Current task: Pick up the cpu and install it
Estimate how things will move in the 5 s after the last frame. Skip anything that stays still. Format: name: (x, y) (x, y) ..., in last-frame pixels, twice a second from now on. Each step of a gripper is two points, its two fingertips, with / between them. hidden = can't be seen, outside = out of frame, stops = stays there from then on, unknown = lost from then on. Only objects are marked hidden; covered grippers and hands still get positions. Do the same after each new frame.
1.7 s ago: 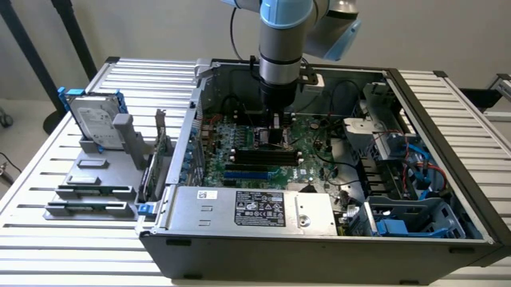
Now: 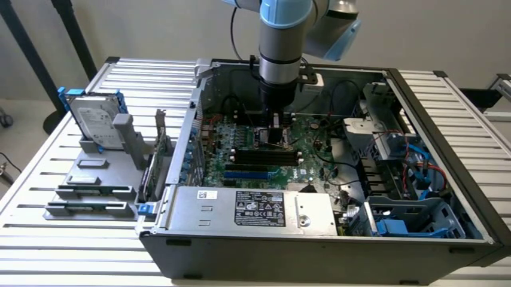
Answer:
gripper: (272, 147)/(271, 131) (272, 147)/(271, 131) (272, 146)/(271, 130) (273, 145)/(272, 129) (272, 143)/(271, 128) (271, 141)/(271, 127) (269, 137)/(269, 130) (264, 134)/(264, 133) (259, 133)/(259, 133) (255, 133)/(255, 133) (252, 134)/(252, 134)

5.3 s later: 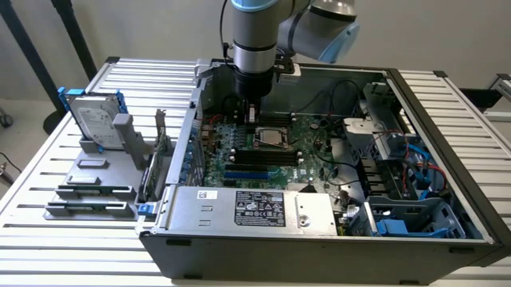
gripper: (251, 134)/(251, 134) (251, 134)/(251, 133) (251, 134)/(251, 133) (252, 134)/(252, 133) (258, 133)/(258, 132) (267, 130)/(267, 130) (278, 127)/(278, 127) (288, 125)/(288, 124) (298, 122)/(298, 122) (309, 120)/(309, 120) (315, 119)/(315, 119)

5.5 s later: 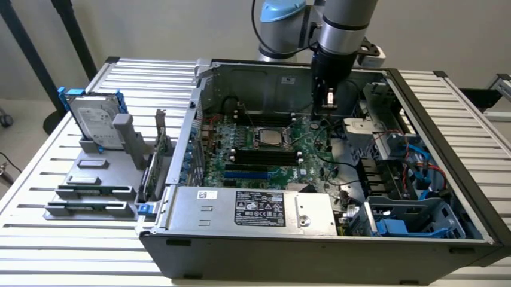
metal CPU socket load plate: (291, 127) (291, 127) (291, 127) (291, 127) (291, 127) (291, 127) (290, 126) (289, 126) (288, 126) (284, 126) (275, 131)
gripper: (315, 120)/(315, 120) (315, 123)/(315, 123) (314, 125)/(314, 125) (310, 126)/(310, 126) (309, 128)/(309, 128) (307, 130)/(307, 129) (304, 129)/(304, 129) (301, 129)/(301, 129) (298, 130)/(298, 130) (295, 130)/(295, 130) (291, 131)/(291, 130)

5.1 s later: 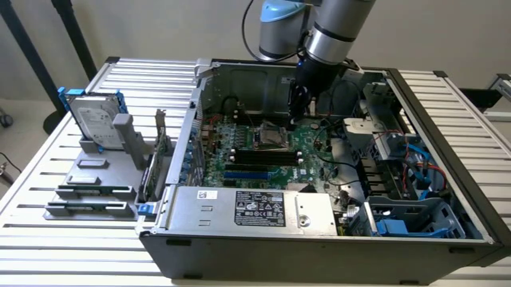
gripper: (290, 131)/(290, 131) (286, 131)/(285, 131) (280, 131)/(280, 131) (273, 131)/(272, 131) (264, 130)/(264, 130) (260, 129)/(260, 129) (258, 129)/(258, 129) (258, 132)/(258, 132) (257, 135)/(257, 135) stops

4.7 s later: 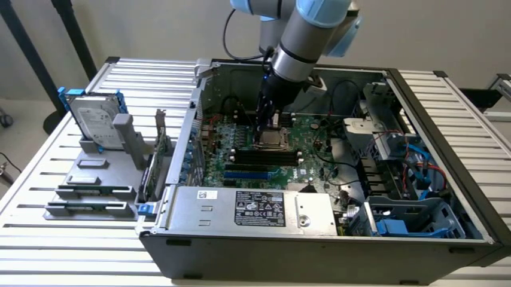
gripper: (257, 136)/(257, 136) (257, 138)/(257, 138) (257, 139)/(257, 139) (257, 140)/(257, 140) (257, 140)/(257, 140) (257, 139)/(257, 139) (256, 138)/(256, 138) (255, 136)/(255, 136) (252, 136)/(252, 135) (245, 136)/(244, 136) (238, 136)/(238, 135)

